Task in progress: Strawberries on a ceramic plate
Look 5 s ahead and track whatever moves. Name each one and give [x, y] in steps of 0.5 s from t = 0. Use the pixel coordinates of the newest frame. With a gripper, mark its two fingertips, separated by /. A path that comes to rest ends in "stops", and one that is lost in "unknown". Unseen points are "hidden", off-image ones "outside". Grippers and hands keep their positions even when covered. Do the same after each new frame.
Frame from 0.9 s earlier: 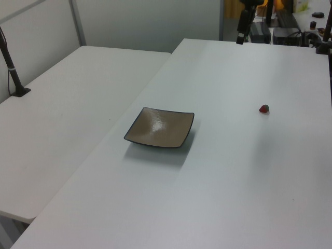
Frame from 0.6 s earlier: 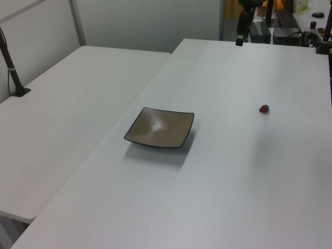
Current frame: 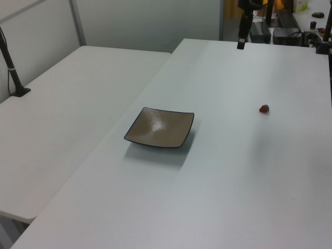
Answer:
red strawberry: [265, 109] [265, 109] [265, 109] [265, 109] [265, 109] [265, 109] [264, 109] [265, 107] [263, 88] [254, 63] [242, 55]
black robot gripper: [240, 48]/[241, 38] [251, 56]/[246, 47] [259, 69]/[252, 59] [266, 95]/[259, 85] [267, 104]/[260, 93] [266, 111]/[260, 100] [264, 113]/[261, 106] [265, 111]/[262, 105] [262, 92]/[259, 86] [253, 67]/[251, 62] [240, 59]/[239, 54]

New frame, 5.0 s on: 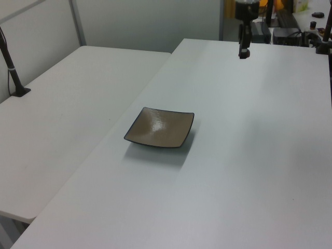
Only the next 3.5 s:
red strawberry: [245, 53] [204, 76] [174, 104] [167, 119] [158, 132] [157, 131] [156, 133] [155, 133]
black robot gripper: [243, 58]/[242, 52] [200, 79]/[202, 74] [170, 106]/[173, 101] [163, 122]/[166, 116] [161, 126]/[165, 116] [162, 117]/[167, 107] [196, 91]/[196, 80] [235, 56]/[234, 45]

